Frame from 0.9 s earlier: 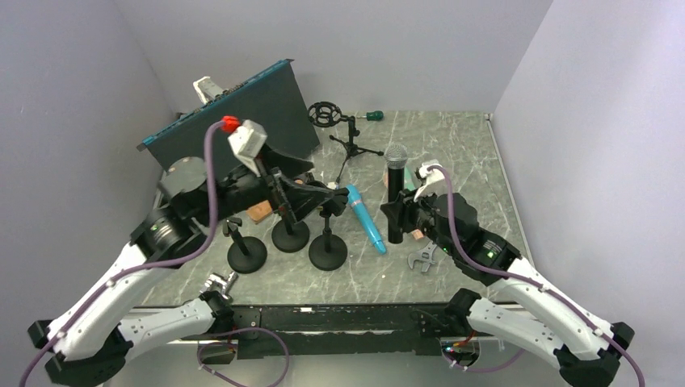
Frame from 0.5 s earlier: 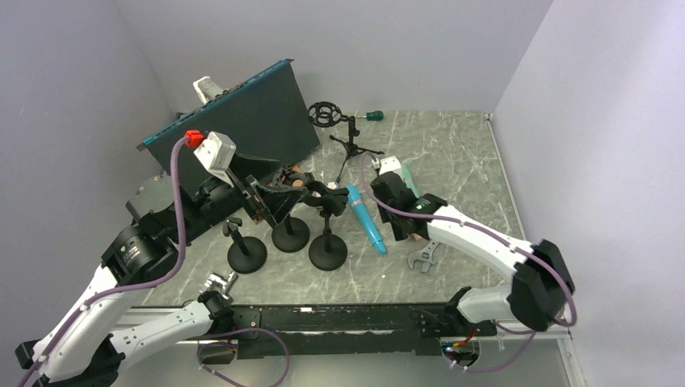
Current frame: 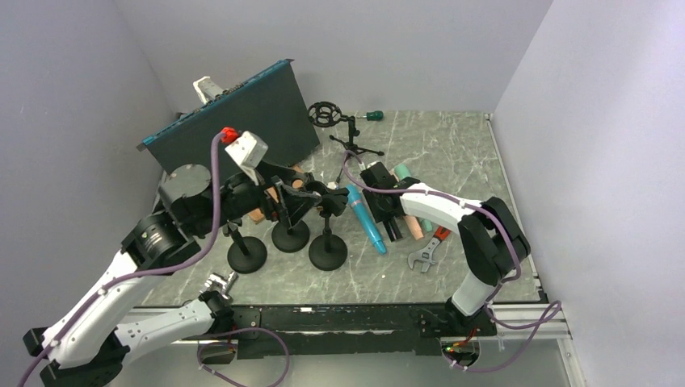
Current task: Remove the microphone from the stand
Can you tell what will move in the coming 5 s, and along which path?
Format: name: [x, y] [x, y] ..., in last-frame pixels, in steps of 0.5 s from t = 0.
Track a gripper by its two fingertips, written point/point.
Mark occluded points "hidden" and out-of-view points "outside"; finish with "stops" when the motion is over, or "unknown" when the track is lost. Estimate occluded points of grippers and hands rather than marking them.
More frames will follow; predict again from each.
robot's left gripper: [296, 173]/[320, 196] [322, 178]/[340, 195] [324, 184]/[336, 197] [323, 188]/[333, 199] [332, 197]/[339, 206] [335, 219]/[341, 226] [334, 215]/[343, 224] [330, 211]/[342, 224] [331, 213]/[343, 226] [301, 196]/[320, 216] [255, 199]/[280, 216]
robot's right gripper: [380, 216]/[389, 212] [375, 220]/[391, 213] [370, 208]/[397, 198] [377, 188]/[408, 181] [379, 191]/[410, 185] [378, 191]/[409, 184] [381, 194]/[411, 187] [382, 196]/[412, 189] [382, 201]/[412, 195] [392, 199]/[421, 195] [423, 196]/[453, 202]

